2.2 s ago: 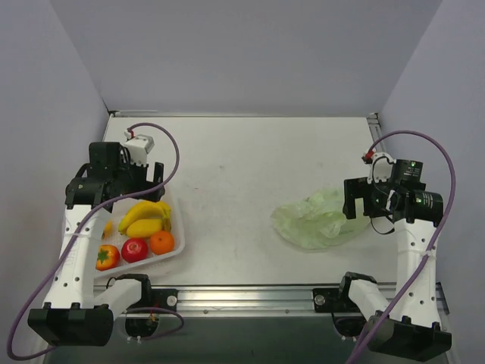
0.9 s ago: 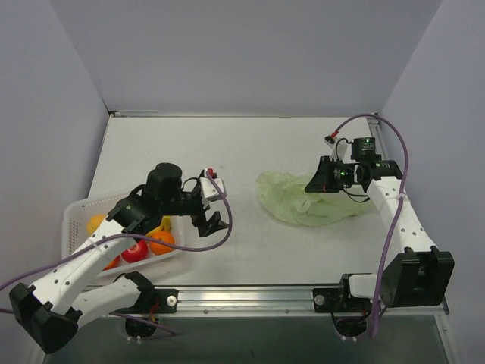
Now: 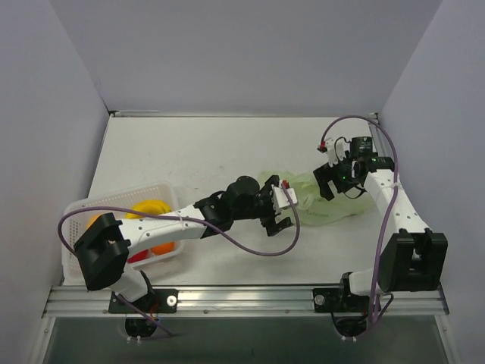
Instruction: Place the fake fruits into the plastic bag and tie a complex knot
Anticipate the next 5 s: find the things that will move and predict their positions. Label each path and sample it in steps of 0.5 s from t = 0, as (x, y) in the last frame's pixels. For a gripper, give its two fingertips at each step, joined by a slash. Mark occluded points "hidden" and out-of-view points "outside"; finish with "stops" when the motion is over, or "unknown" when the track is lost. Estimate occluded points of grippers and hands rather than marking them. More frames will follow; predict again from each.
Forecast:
light green plastic bag: (312, 198) (307, 195) (315, 195) (324, 194) (309, 202) (293, 207) (283, 202) (272, 204) (261, 208) (258, 204) (258, 197)
robot's left gripper: (286, 197)/(294, 224) (287, 185)/(298, 211) (268, 178)/(268, 178) (205, 163)/(223, 180) (256, 174)/(268, 198) (276, 178)/(280, 188) (242, 177)/(242, 177) (225, 186)/(225, 186) (227, 189)/(227, 189) (227, 187)/(227, 187) (228, 182)/(228, 182)
robot's right gripper: (321, 194)/(340, 182) (316, 191)/(318, 190) (322, 189)/(324, 188) (340, 184)/(341, 184) (306, 190)/(307, 190) (298, 197)/(300, 197) (314, 180)/(315, 180) (301, 178)/(327, 169) (298, 206)/(321, 199) (292, 220)/(312, 209) (284, 213)/(291, 209)

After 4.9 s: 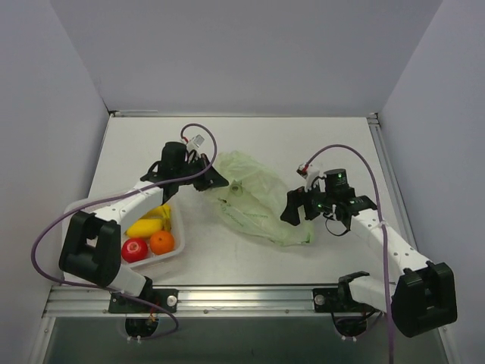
light green plastic bag: (257, 199) (261, 180) (265, 190) (265, 191) (265, 192) (265, 192) (265, 192) (265, 192) (263, 191) (260, 194) (257, 197)
yellow banana bunch: (145, 212) (145, 212) (145, 212) (145, 212) (145, 212) (145, 215) (143, 218) (142, 203) (191, 181) (245, 195) (256, 200)
yellow mango: (144, 227) (144, 227) (144, 227) (144, 227) (144, 227) (144, 230) (143, 232) (144, 229) (136, 215) hidden (136, 219)
red-orange tomato with green stem: hidden (107, 257) (107, 257) (107, 257) (107, 257) hidden hidden (98, 259) stops
red apple: (134, 249) (134, 249) (134, 249) (134, 249) (134, 249) (130, 251) (125, 254) (127, 253) (130, 252) stops
robot's left gripper: (228, 182)/(228, 182) (219, 161)/(219, 161) (190, 158)/(203, 169) (151, 198)/(158, 217) (151, 205)/(154, 225) (163, 196)/(160, 217) (163, 208)/(160, 221) (159, 184)/(158, 198) (209, 156)/(208, 173) (276, 180)/(274, 194) (273, 195)/(271, 206)
robot's right gripper: (281, 217)/(297, 208) (307, 185)/(309, 184) (306, 198)/(308, 198) (308, 204)/(310, 204) (308, 205)/(309, 205) (307, 205)/(308, 205) (306, 204)/(307, 204) (306, 204)/(307, 204) (301, 204)/(303, 204) (291, 211)/(292, 211) (288, 212)/(289, 212)

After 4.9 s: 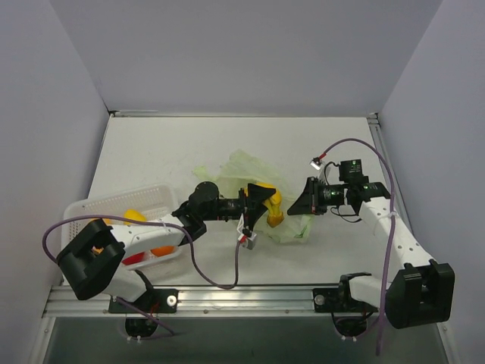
light green plastic bag: (258, 196) (259, 199) (266, 198) (266, 198) (266, 198) (266, 198) (266, 198) (268, 198) (271, 199) (271, 194) (271, 193)
yellow banana bunch: (259, 199) (248, 198) (256, 196) (262, 197) (262, 197) (262, 197) (262, 197) (262, 198) (263, 199) (266, 196) (268, 195)
yellow mango: (136, 219) (136, 220) hidden (138, 222) (138, 222) (140, 213) (171, 195) (230, 183) (267, 179) (259, 173) (256, 175)
robot's left gripper: (276, 191)/(274, 202) (261, 188)/(257, 199) (262, 185)/(252, 210) (188, 176)/(195, 205) (133, 207)/(141, 229) (138, 216)/(141, 232) (166, 167)/(168, 190) (265, 197)/(256, 218) (271, 170)/(264, 188) (265, 158)/(261, 186) (171, 184)/(180, 208)
robot's right gripper: (288, 212)/(289, 212) (289, 210)/(290, 211) (294, 211)/(296, 211) (298, 210)/(300, 210) (298, 212)/(300, 211) (299, 213)/(300, 213) (298, 213)/(300, 213) (297, 210)/(298, 210) (298, 211)/(300, 211) (298, 208)/(299, 208) (298, 207)/(300, 207)

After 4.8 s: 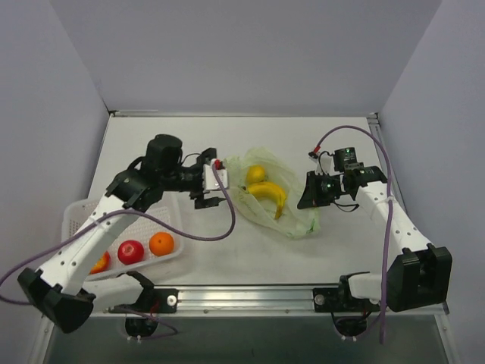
orange: (161, 244) (161, 244) (161, 241) (174, 225) (224, 189) (257, 183) (282, 177) stops
yellow-orange peach: hidden hidden hidden hidden hidden hidden (99, 226) (101, 227) (100, 226) hidden (182, 160)
robot's left gripper: (225, 168)/(226, 198) (153, 212)/(161, 234) (155, 230)/(162, 251) (153, 217)/(162, 235) (221, 175)/(224, 200) (277, 166)/(281, 188) (271, 159)/(279, 182) (174, 132)/(195, 153) (92, 204)/(117, 214) (86, 221)/(108, 232) (120, 184)/(138, 200)
robot's right gripper: (298, 207)/(300, 207) (298, 207)/(300, 207) (298, 208)/(299, 208) (298, 208)/(299, 208) (298, 208)/(299, 208) (302, 199)/(304, 199) (309, 197)/(311, 197) stops

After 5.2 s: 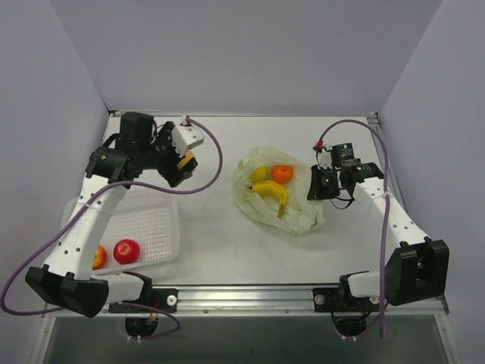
light green plastic bag: (277, 191) (278, 189) (281, 188) (280, 189) (280, 189) (280, 189) (280, 189) (282, 188) stops
yellow-orange peach: (182, 160) (279, 180) (288, 197) (296, 205) (296, 205) (296, 205) (296, 205) (297, 205) (298, 206) stops
red-orange tomato with green stem: (93, 257) (92, 257) (92, 257) (92, 257) hidden (91, 254) (105, 226) (169, 205) (247, 189) (296, 180) (293, 186)
robot's left gripper: (178, 152)/(191, 174) (281, 167)/(289, 187) (283, 162)/(292, 183) (133, 154)/(157, 172) (88, 230)/(109, 245) (86, 244)/(103, 262) (89, 236)/(103, 252) (197, 159)/(204, 183) (291, 166)/(294, 190) (295, 156)/(304, 179) (145, 140)/(169, 160)
robot's right gripper: (308, 198)/(310, 198) (311, 189)/(313, 190) (315, 187)/(317, 187) (316, 192)/(318, 192) (313, 193)/(315, 193) (313, 193)/(315, 193) (313, 194)/(315, 194) (314, 194)/(316, 194) (318, 190)/(320, 190) (326, 182)/(328, 182) (325, 183)/(327, 183)

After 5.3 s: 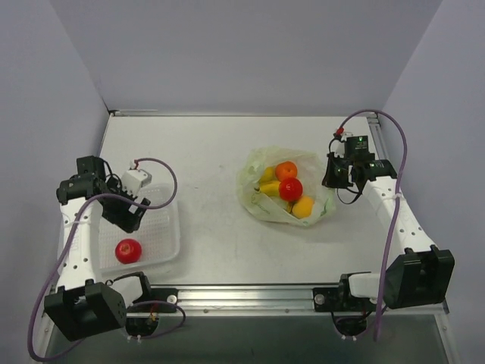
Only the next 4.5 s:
red-orange tomato with green stem: (290, 190) (290, 190) (290, 190) (291, 189) (293, 188) (292, 187) (290, 190) (276, 205) stops
red apple: (128, 251) (128, 252) (131, 241) (161, 166) (286, 170) (305, 168) (304, 166) (305, 171) (305, 178) (305, 178)
robot's left gripper: (117, 213)/(138, 228) (112, 243)/(133, 255) (117, 248)/(134, 255) (149, 156)/(165, 169) (278, 164)/(284, 184) (295, 165)/(304, 182) (286, 156)/(300, 174) (252, 132)/(266, 157) (251, 158)/(258, 183) (258, 160)/(260, 185)
robot's right gripper: (324, 184)/(325, 184) (322, 184)/(324, 184) (322, 184)/(324, 184) (320, 185)/(322, 185) (318, 183)/(320, 183) (323, 174)/(325, 174) (323, 174)/(325, 175) (316, 170)/(330, 172) (334, 180)/(356, 183) (336, 191)/(349, 194)

